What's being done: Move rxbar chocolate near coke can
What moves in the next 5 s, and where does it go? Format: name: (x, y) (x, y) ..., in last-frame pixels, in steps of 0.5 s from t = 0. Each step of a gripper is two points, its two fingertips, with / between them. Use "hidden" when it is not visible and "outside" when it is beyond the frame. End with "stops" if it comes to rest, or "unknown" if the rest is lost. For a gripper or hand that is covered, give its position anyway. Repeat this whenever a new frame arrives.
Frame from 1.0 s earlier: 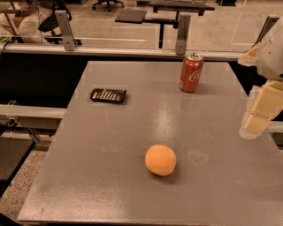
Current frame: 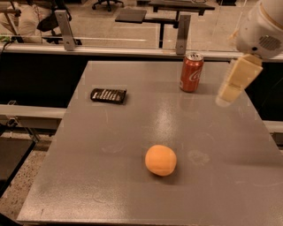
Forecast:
robot gripper: (222, 103)/(229, 41) (197, 84)/(207, 33) (171, 73)/(184, 32) (156, 79)/(169, 40) (140, 85)/(153, 49) (126, 92)/(138, 58) (116, 99)/(127, 66) (111, 105)/(120, 74) (108, 112)/(117, 82) (110, 107)/(115, 87) (115, 105)/(118, 89)

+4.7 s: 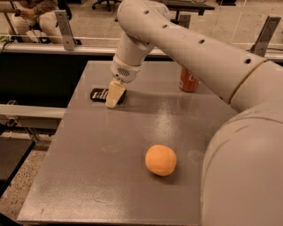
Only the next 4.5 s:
black rxbar chocolate bar: (108, 96) (114, 97) (119, 97) (127, 101) (140, 110) (152, 118) (162, 126) (169, 132) (172, 135) (174, 138)
robot gripper: (110, 106)/(114, 89) (117, 105)/(120, 89) (124, 104)/(127, 89) (134, 107)/(135, 92) (147, 116)/(147, 101) (160, 125)/(159, 108) (170, 132)/(168, 115) (177, 139)/(176, 120) (180, 143)/(178, 124) (182, 145)/(179, 126)

